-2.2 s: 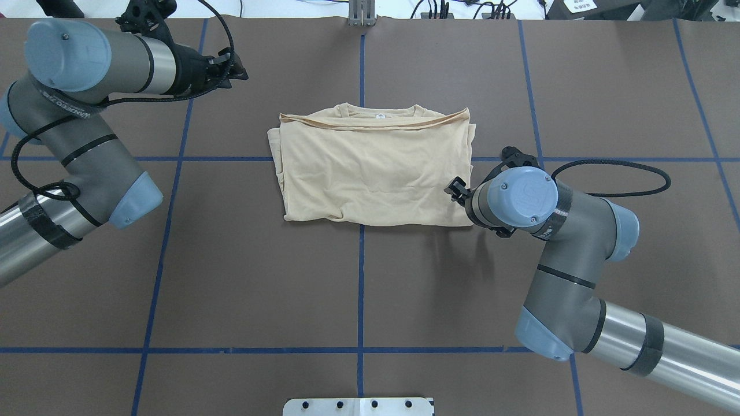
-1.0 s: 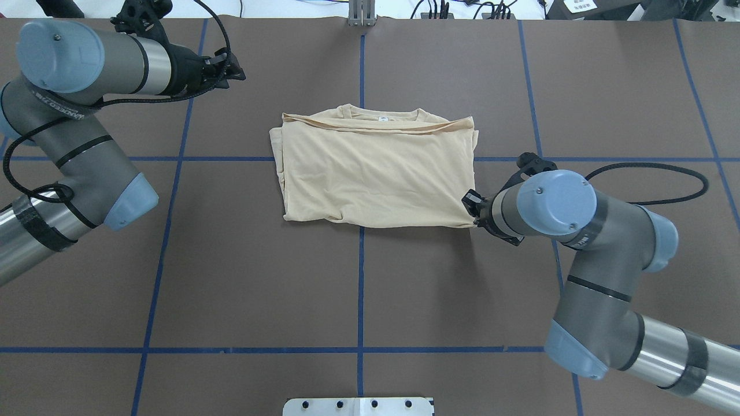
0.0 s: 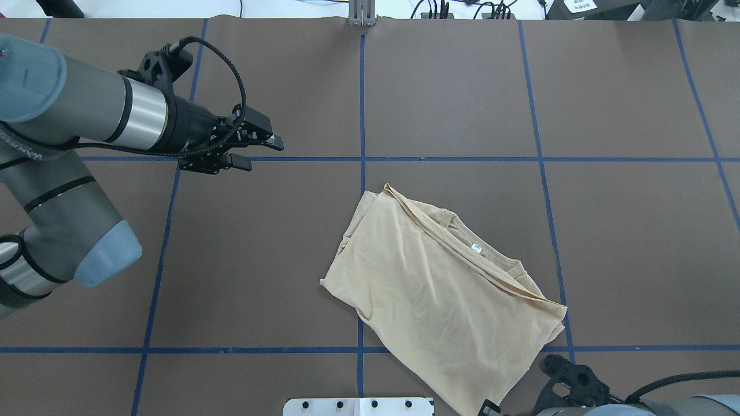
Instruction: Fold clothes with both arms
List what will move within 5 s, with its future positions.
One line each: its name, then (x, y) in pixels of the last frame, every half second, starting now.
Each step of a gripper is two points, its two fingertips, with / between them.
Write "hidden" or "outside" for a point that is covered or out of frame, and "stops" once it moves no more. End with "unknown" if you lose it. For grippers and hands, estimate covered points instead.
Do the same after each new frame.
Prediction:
cream T-shirt: (443, 297) (443, 297) (443, 297) (443, 297) (443, 297) (443, 297) (443, 297) (443, 297) (438, 293) (392, 259) (346, 225)
robot's left gripper: (253, 163)/(280, 146) (255, 239)/(292, 217) (289, 277)/(320, 262) (302, 277)/(331, 263) (302, 280)/(330, 267) (306, 287)/(333, 275) (313, 288)/(337, 277) (322, 284)/(333, 279) (319, 266)/(320, 265) (290, 204)/(291, 204) (286, 130)/(288, 130)
robot's right gripper: outside (451, 290)/(490, 331) (459, 197)/(497, 231) (461, 188)/(498, 221) (461, 189)/(498, 221) (462, 190)/(499, 222) (463, 190)/(499, 223) (463, 191)/(500, 223) (464, 191)/(500, 223) (464, 191)/(500, 223) (449, 190)/(485, 222)

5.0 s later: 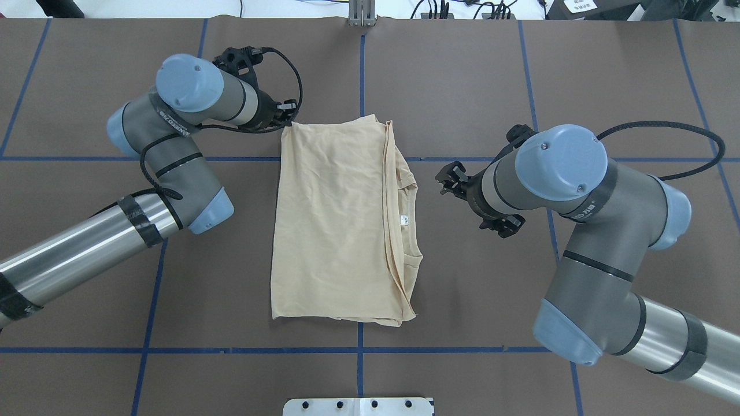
robot's left gripper: (286, 127)/(288, 126) (264, 112)/(295, 102) (246, 121)/(282, 107) stops
robot's right gripper: (448, 191)/(484, 222) (421, 208)/(456, 239) (385, 256)/(417, 290) (385, 274)/(416, 307) (389, 279)/(411, 302) (398, 290)/(400, 292) (397, 288)/(398, 289) (399, 292)/(400, 294) (389, 285)/(412, 310) (390, 286)/(410, 308) (398, 297)/(400, 298)

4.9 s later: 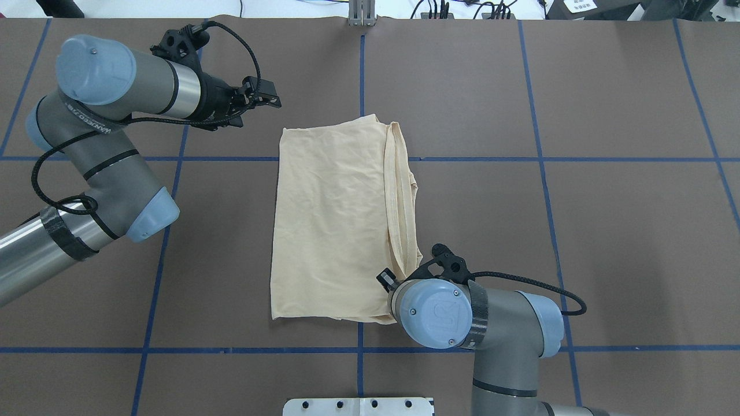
cream T-shirt: (343, 223) (344, 223) (346, 225) (349, 227) (349, 227) (349, 228) (349, 228) (349, 228) (350, 229) (360, 243) (359, 224)
robot's left gripper: (243, 121)/(279, 104) (244, 120)/(279, 102) (240, 150)/(272, 126) (262, 255)/(294, 229) (273, 325)/(303, 302) (280, 338)/(301, 321) (281, 337)/(300, 322) (285, 333)/(297, 324) (295, 328)/(296, 328) (299, 330)/(299, 330) (294, 247)/(295, 246)
robot's right gripper: (398, 295)/(401, 299) (398, 292)/(399, 293) (409, 293)/(410, 295) (412, 299)/(413, 300) (413, 300)/(414, 301) (413, 300)/(414, 301) (414, 300)/(416, 301) (414, 300)/(416, 301) (415, 300)/(416, 302) (429, 312)/(430, 314) (424, 243)/(425, 245)

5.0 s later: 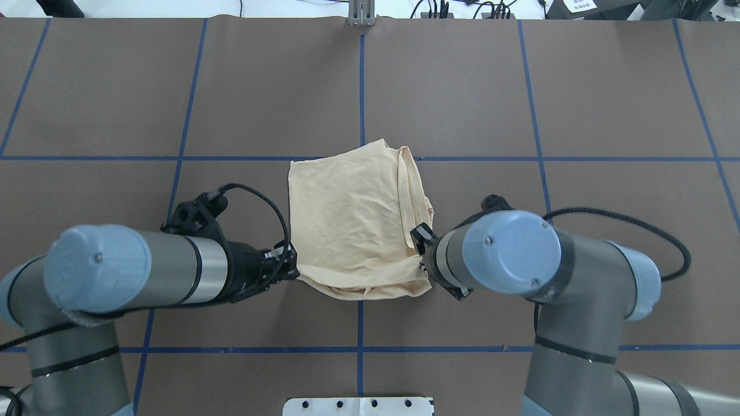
cream T-shirt: (358, 223) (361, 201) (360, 191) (362, 185) stops
robot's left gripper: (294, 240)/(295, 239) (285, 170)/(286, 170) (285, 151)/(286, 150) (266, 130)/(283, 118) (240, 112)/(263, 102) (138, 86)/(162, 87) outside/(22, 82) outside outside outside outside
robot's right gripper: (424, 237)/(425, 239) (417, 173)/(418, 174) (404, 138)/(406, 140) (399, 77)/(424, 96) (428, 65)/(464, 86) (567, 41)/(608, 55) (733, 63)/outside outside outside outside outside

